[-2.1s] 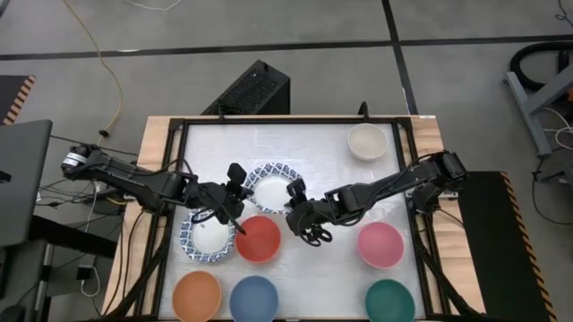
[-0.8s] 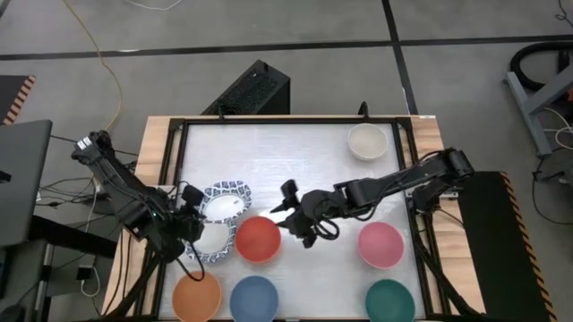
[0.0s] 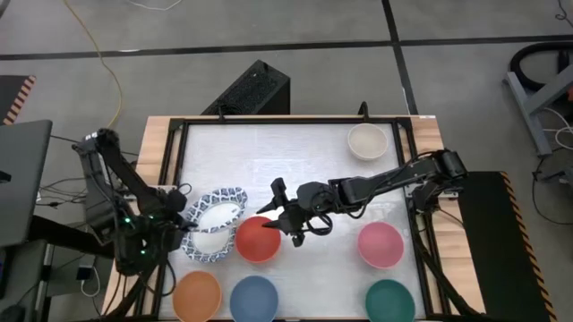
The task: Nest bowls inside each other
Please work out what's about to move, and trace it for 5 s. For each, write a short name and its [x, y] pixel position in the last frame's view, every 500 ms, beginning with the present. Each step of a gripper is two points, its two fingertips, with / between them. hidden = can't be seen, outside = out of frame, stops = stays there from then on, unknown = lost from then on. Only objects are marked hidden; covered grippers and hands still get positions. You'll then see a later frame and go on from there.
blue-patterned paper plate: [217, 210] [213, 204] [213, 204] [211, 205] [212, 202] [213, 199] [214, 196] [214, 195] [215, 195] [216, 196] [215, 189]
robot's left gripper: [197, 227]/[197, 227] [195, 221]/[195, 221] [197, 222]/[197, 222] [193, 220]/[193, 220] [194, 214]/[194, 214] [194, 209]/[194, 209] [194, 209]/[194, 209] [195, 209]/[195, 209] [195, 208]/[195, 208] [198, 207]/[198, 208] [202, 206]/[199, 214]
robot's right gripper: [262, 226]/[256, 213] [259, 220]/[255, 207] [254, 227]/[249, 214] [239, 226]/[233, 213] [233, 222]/[227, 209] [229, 214]/[224, 201] [229, 215]/[223, 202] [229, 216]/[224, 203] [228, 213]/[224, 203] [228, 208]/[227, 206] [227, 200]/[227, 200]

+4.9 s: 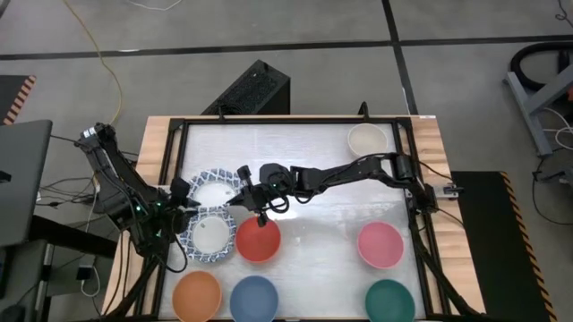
blue-patterned paper plate: [215, 191] [213, 182] [215, 207] [207, 233] [204, 225] [208, 224] stops
robot's left gripper: [201, 206]/[199, 213] [199, 209]/[197, 220] [196, 196]/[195, 207] [197, 186]/[198, 197] [197, 187]/[198, 198] [197, 186]/[198, 197] [197, 186]/[198, 197] [197, 186]/[198, 197] [197, 186]/[198, 197] [205, 195]/[206, 206] [208, 199]/[209, 210]
robot's right gripper: [227, 203]/[227, 203] [227, 197]/[227, 197] [228, 222]/[228, 222] [223, 246]/[223, 246] [219, 239]/[219, 239] [223, 238]/[223, 238] [224, 240]/[222, 236] [223, 240]/[216, 231] [222, 240]/[216, 230] [226, 236]/[220, 225] [232, 223]/[225, 212]

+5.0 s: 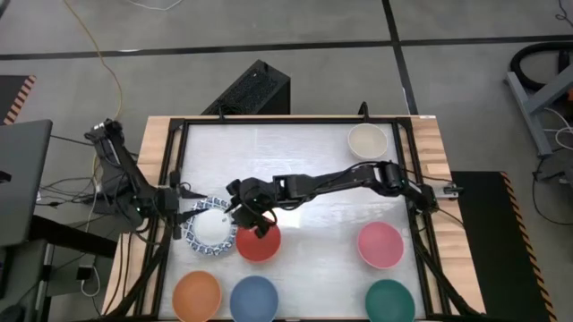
robot's left gripper: [208, 199]/[209, 210] [212, 204]/[211, 215] [229, 214]/[227, 224] [224, 203]/[222, 213] [210, 183]/[209, 193] stops
robot's right gripper: [232, 223]/[225, 212] [274, 222]/[269, 211] [299, 236]/[294, 225] [263, 218]/[260, 206] [259, 214]/[257, 202] [261, 214]/[259, 203] [262, 216]/[260, 206] [262, 218]/[260, 207] [262, 218]/[260, 208] [260, 219]/[257, 209] [255, 223]/[252, 212]

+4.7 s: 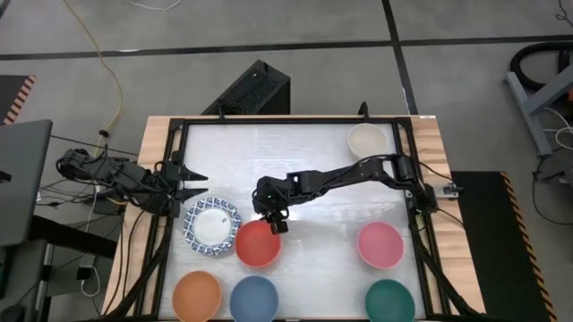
red bowl: [257, 243] [257, 244] [260, 243] [269, 246] [269, 246] [269, 245] [269, 244] [269, 244] [269, 244] [272, 242] [265, 233]
robot's right gripper: [260, 221]/[257, 211] [256, 227]/[253, 216] [260, 232]/[257, 222] [267, 227]/[267, 226] [268, 225]/[268, 225] [268, 224]/[268, 224] [268, 224]/[268, 224] [268, 224]/[268, 224] [268, 225]/[268, 225] [265, 224]/[265, 223] [273, 208]/[273, 208]

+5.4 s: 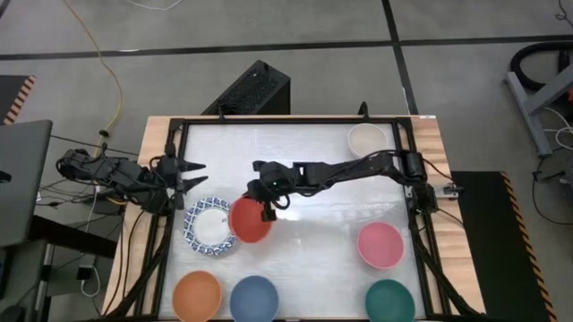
red bowl: [250, 219] [219, 221] stops
white bowl: [367, 142] [367, 142] [367, 142] [367, 142] [367, 142] [367, 142] [367, 142] [367, 142] [364, 139] [338, 137] [310, 153]
robot's left gripper: [206, 166]/[209, 176] [202, 159]/[205, 168] [200, 159]/[203, 169] [200, 160]/[203, 169] [202, 163]/[204, 173] [208, 171]/[210, 181] [210, 172]/[212, 181] [210, 171]/[212, 181] [210, 169]/[212, 178] [209, 169]/[211, 179] [221, 176]/[222, 186]
robot's right gripper: [243, 197]/[243, 197] [213, 200]/[213, 199] [211, 200]/[211, 199] [214, 203]/[212, 193] [255, 180]/[252, 168] [325, 142]/[328, 133] [353, 149]/[360, 142] [352, 153]/[360, 145] [353, 152]/[353, 151] [329, 155]/[329, 155] [295, 174]/[295, 174]

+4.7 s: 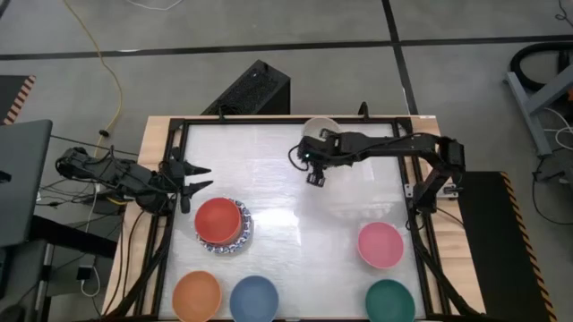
white bowl: [321, 137] [302, 164] [283, 191] [276, 205] [274, 213] [273, 217] [272, 222] [269, 212] [266, 198] [265, 189] [266, 188]
robot's left gripper: [212, 171]/[214, 181] [226, 183]/[226, 194] [238, 194]/[237, 205] [244, 204]/[240, 214] [253, 209]/[248, 219] [258, 213]/[252, 222] [254, 221]/[251, 224] [255, 212]/[255, 212] [246, 204]/[246, 204] [246, 204]/[246, 204] [246, 200]/[246, 200]
robot's right gripper: [312, 159]/[312, 159] [293, 192]/[293, 192] [287, 218]/[287, 218] [285, 225]/[285, 225] [286, 239]/[286, 239] [287, 242]/[286, 242] [288, 245]/[288, 244] [280, 231]/[275, 220] [275, 218]/[269, 205] stops

